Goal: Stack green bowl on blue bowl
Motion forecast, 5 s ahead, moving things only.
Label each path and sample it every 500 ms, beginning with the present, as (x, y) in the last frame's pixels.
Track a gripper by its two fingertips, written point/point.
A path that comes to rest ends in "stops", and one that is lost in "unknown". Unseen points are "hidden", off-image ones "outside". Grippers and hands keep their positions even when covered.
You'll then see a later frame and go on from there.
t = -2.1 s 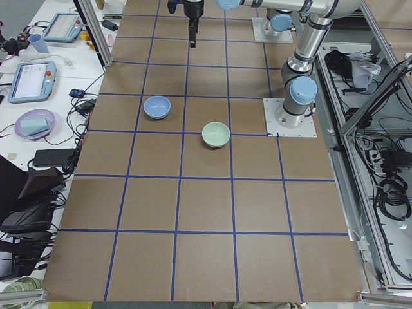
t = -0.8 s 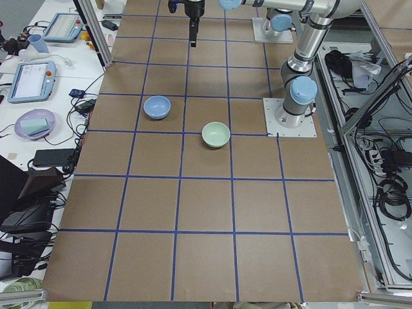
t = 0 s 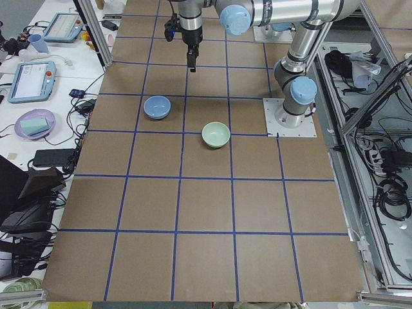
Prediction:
robot's left gripper: (193, 70)/(196, 56) (200, 103)/(203, 86) (209, 135)/(211, 117) (213, 146)/(215, 130) (216, 152)/(217, 136) (216, 154)/(217, 138) (216, 156)/(217, 140) (216, 155)/(216, 143) (216, 151)/(216, 147) stops

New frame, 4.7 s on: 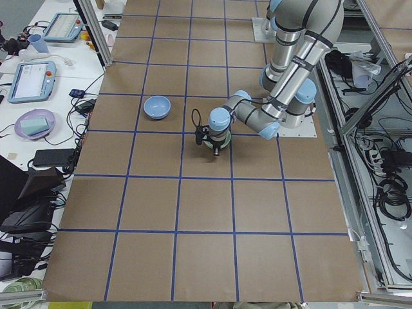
green bowl: (216, 136) (215, 134) (203, 127) (190, 119) (176, 112) (160, 106) (153, 103) (155, 104) stops
robot's left gripper: (216, 152)/(217, 148) (214, 149)/(214, 147) (207, 143)/(207, 141) (188, 132)/(188, 130) (164, 115)/(164, 113) (150, 109)/(150, 107) (151, 112)/(151, 110) (153, 115)/(153, 113) stops

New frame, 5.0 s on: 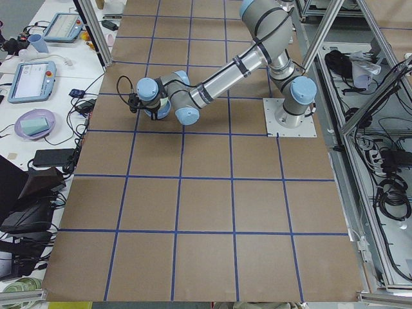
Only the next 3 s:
robot's left gripper: (156, 113)/(155, 112) (155, 114)/(155, 110) (155, 116)/(154, 99) (159, 100)/(159, 84) (173, 66)/(173, 52) (191, 47)/(191, 34) (196, 48)/(196, 35)

